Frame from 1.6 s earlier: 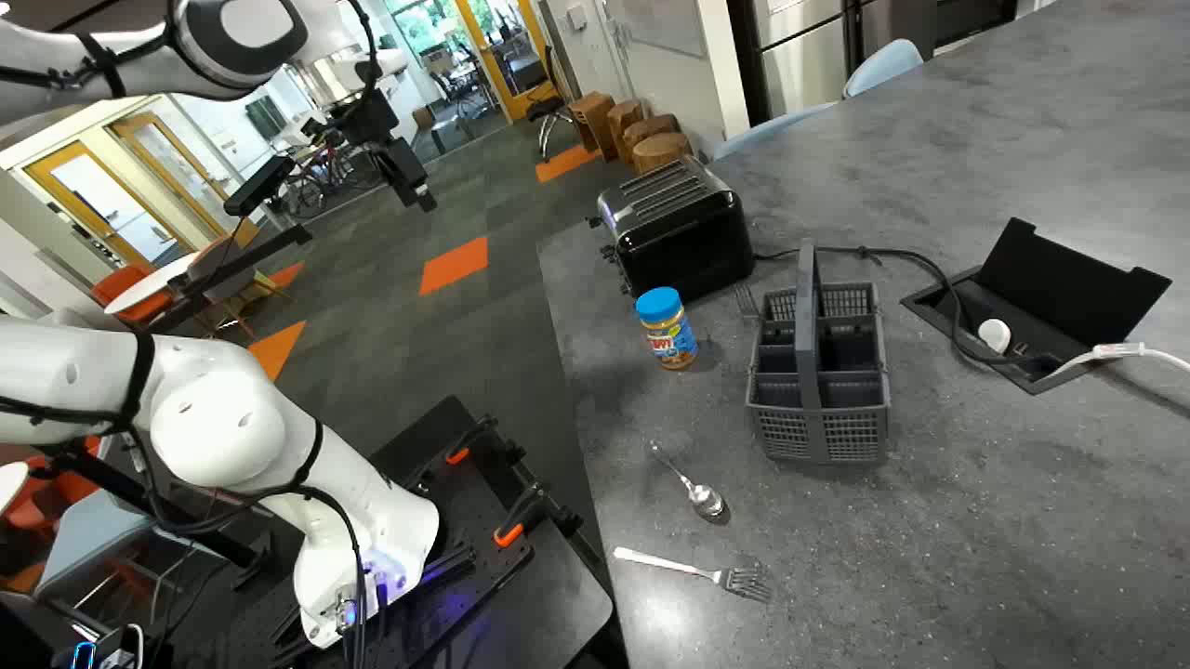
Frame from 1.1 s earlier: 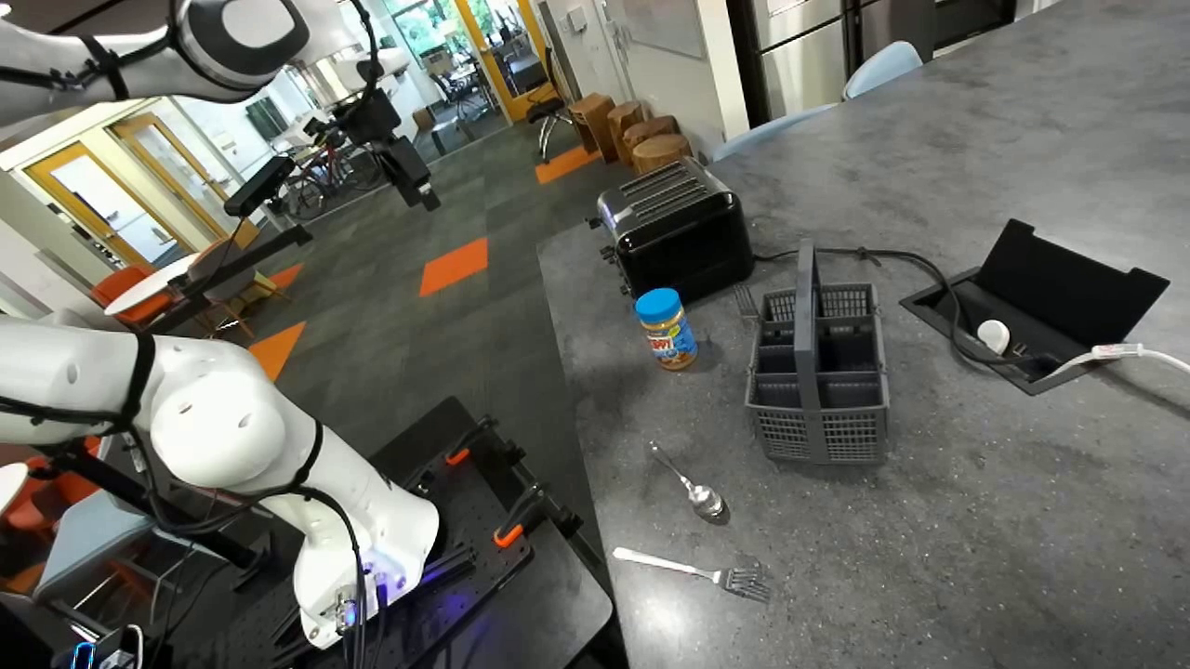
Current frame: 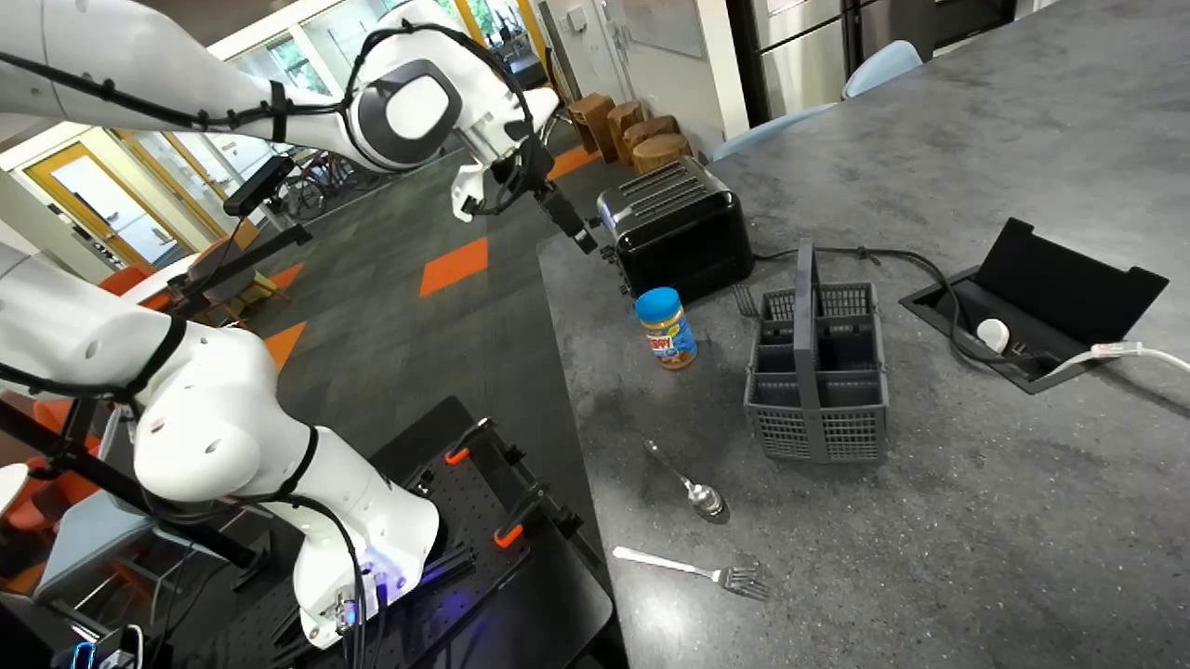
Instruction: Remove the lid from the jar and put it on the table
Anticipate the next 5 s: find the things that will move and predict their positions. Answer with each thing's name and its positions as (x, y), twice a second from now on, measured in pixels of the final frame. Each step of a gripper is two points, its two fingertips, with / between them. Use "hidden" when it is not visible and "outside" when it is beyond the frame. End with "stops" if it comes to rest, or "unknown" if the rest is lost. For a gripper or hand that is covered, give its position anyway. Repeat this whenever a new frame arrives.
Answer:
gripper: (593, 247)/(577, 229) (615, 279)/(602, 254) (622, 285)/(614, 257) (648, 302)/(643, 271) (654, 307)/(650, 274) (652, 313)/(650, 281) stops

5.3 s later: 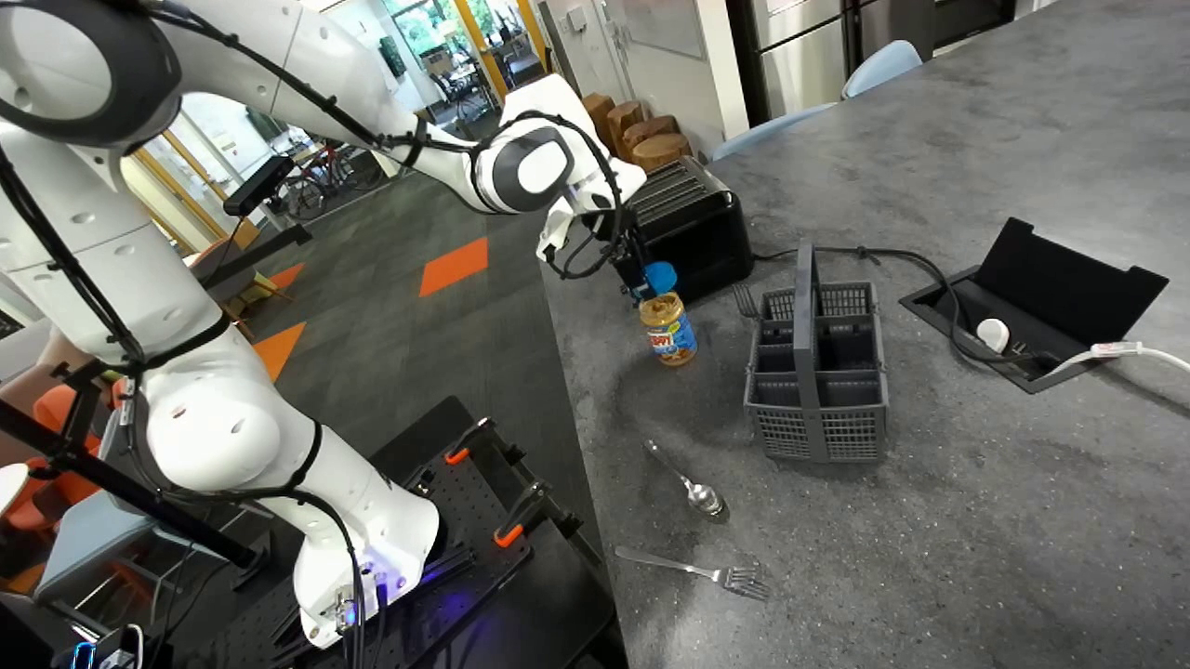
blue jar lid: (654, 281) (630, 270) (599, 309) (589, 351) (597, 367) (609, 377) (609, 385) (607, 400) (609, 412) (615, 417) (621, 422)
gripper: (653, 296)/(652, 272) (628, 282)/(628, 259) (591, 325)/(602, 295) (574, 380)/(587, 347) (604, 388)/(611, 355) (606, 396)/(612, 363) (606, 400)/(607, 371) (604, 415)/(602, 389) (611, 434)/(606, 406) (620, 446)/(613, 416) (624, 442)/(614, 407)

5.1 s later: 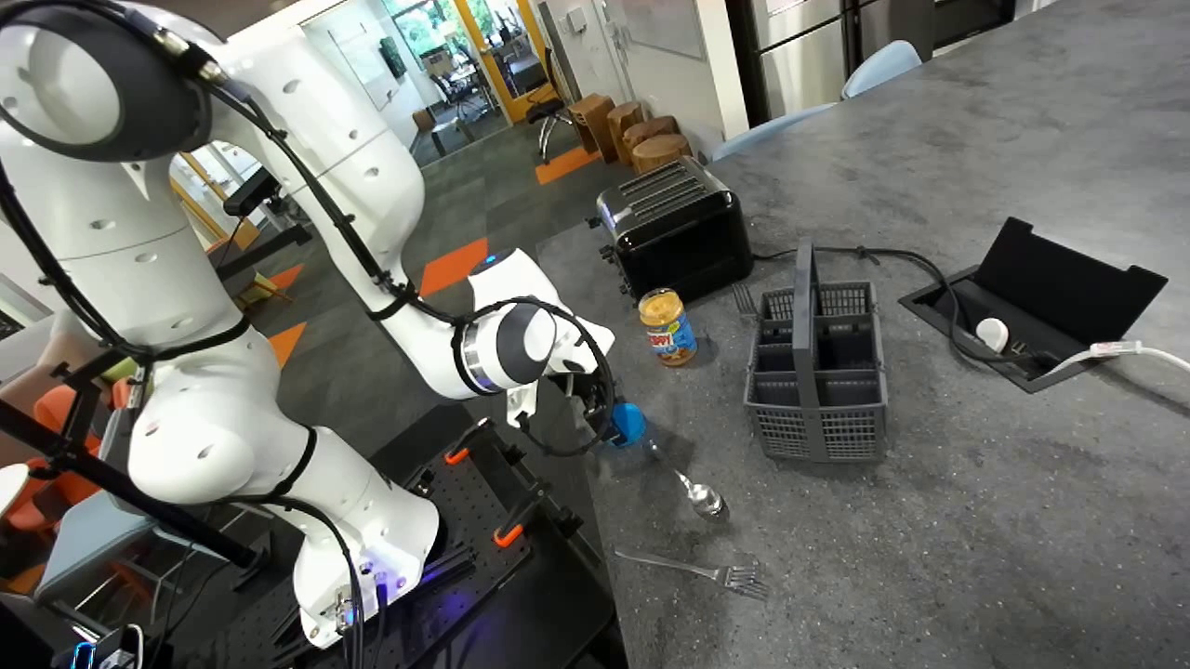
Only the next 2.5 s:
gripper: (622, 439)/(612, 403) (607, 425)/(597, 389) (609, 402)/(599, 367) (603, 401)/(598, 367) (587, 372)/(583, 339) (541, 299)/(543, 271)

